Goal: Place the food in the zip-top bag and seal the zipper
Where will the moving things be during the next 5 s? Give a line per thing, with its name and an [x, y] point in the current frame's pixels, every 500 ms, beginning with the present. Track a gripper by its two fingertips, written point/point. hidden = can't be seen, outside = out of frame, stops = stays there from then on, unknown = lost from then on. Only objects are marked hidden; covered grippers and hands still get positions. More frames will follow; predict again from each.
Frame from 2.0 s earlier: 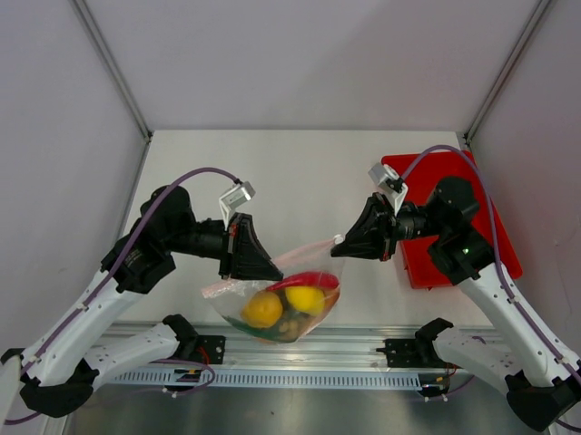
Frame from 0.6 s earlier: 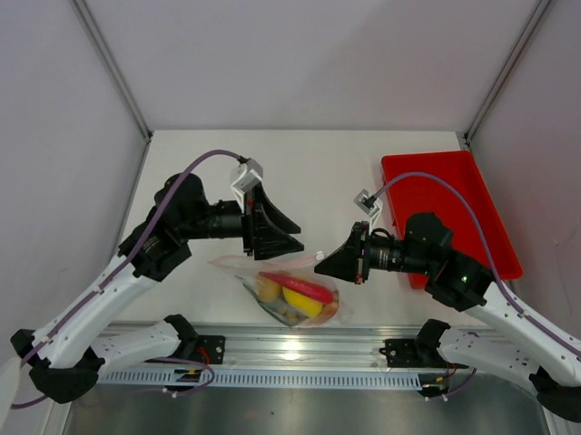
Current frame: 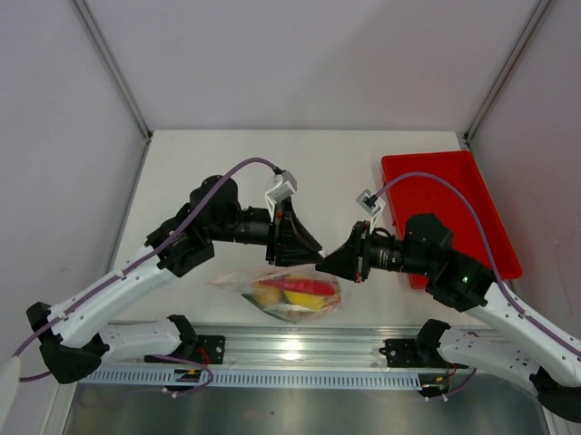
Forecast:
clear zip-top bag with toy food: [286, 292] [287, 293] [287, 294] [287, 293] [287, 294] [283, 299] [280, 296] [277, 295] [276, 292] [281, 281] [279, 287]
robot's left gripper: [323, 250]/[324, 259] [324, 248]/[328, 257] [320, 242]/[329, 259] [325, 254]/[325, 254] [321, 256]/[321, 256] [314, 262]/[314, 262] [314, 267]/[314, 267] [315, 268]/[315, 268] [316, 265]/[316, 265] [312, 249]/[312, 249] [310, 251]/[310, 251]
robot's right gripper: [316, 265]/[316, 265] [316, 264]/[316, 264] [317, 264]/[317, 264] [318, 262]/[318, 262] [317, 262]/[317, 262] [314, 261]/[314, 261] [310, 282]/[315, 272] [305, 287]/[304, 276] [301, 275]/[301, 275] [310, 256]/[310, 256] [309, 259]/[309, 259]

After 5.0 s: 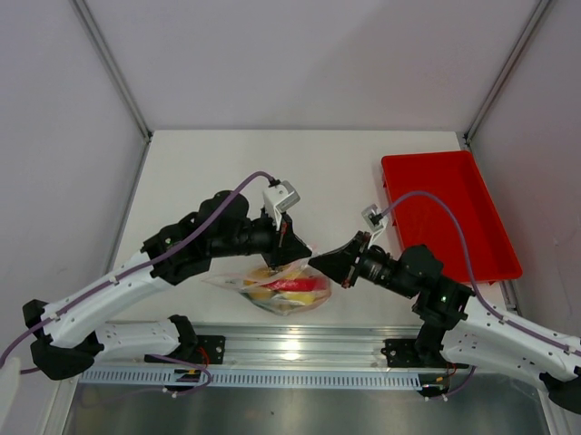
robot's left gripper: [310, 251]/[310, 251] [312, 259]/[312, 259] [313, 262]/[313, 262] [312, 260]/[312, 260] [311, 248]/[311, 248] [300, 253]/[300, 253] [297, 264]/[297, 264] [297, 266]/[297, 266] [297, 267]/[297, 267] [296, 264]/[296, 264] [278, 262]/[278, 262]
robot's right gripper: [309, 260]/[309, 260] [305, 268]/[305, 267] [306, 269]/[306, 268] [305, 264]/[305, 264] [316, 243]/[316, 243] [327, 240]/[327, 240] [311, 254]/[313, 246] [306, 261]/[306, 256] [304, 262]/[304, 259] [303, 258]/[303, 258] [313, 249]/[313, 249]

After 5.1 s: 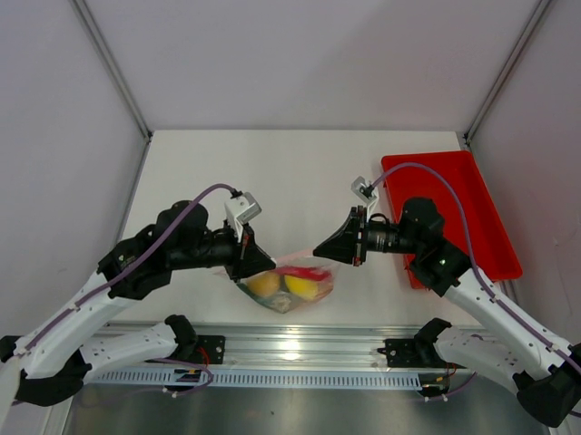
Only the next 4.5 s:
clear zip-top bag with toy food: [285, 282] [288, 284] [288, 284] [287, 284] [286, 279] [284, 252] [286, 237] [290, 227] stops
robot's left gripper: [274, 263]/[274, 263] [254, 272]/[254, 272] [238, 277]/[238, 277] [230, 279]/[230, 279] [211, 265]/[234, 285] [180, 238]/[209, 251] [192, 242]/[221, 256] [203, 246]/[231, 261] [224, 255]/[248, 270] [245, 269]/[263, 281]
robot's right gripper: [314, 250]/[314, 250] [317, 254]/[317, 254] [319, 255]/[319, 255] [319, 255]/[319, 255] [317, 252]/[317, 252] [311, 208]/[311, 208] [311, 183]/[311, 183] [319, 178]/[319, 178] [320, 172]/[342, 175] [331, 234]/[364, 231]

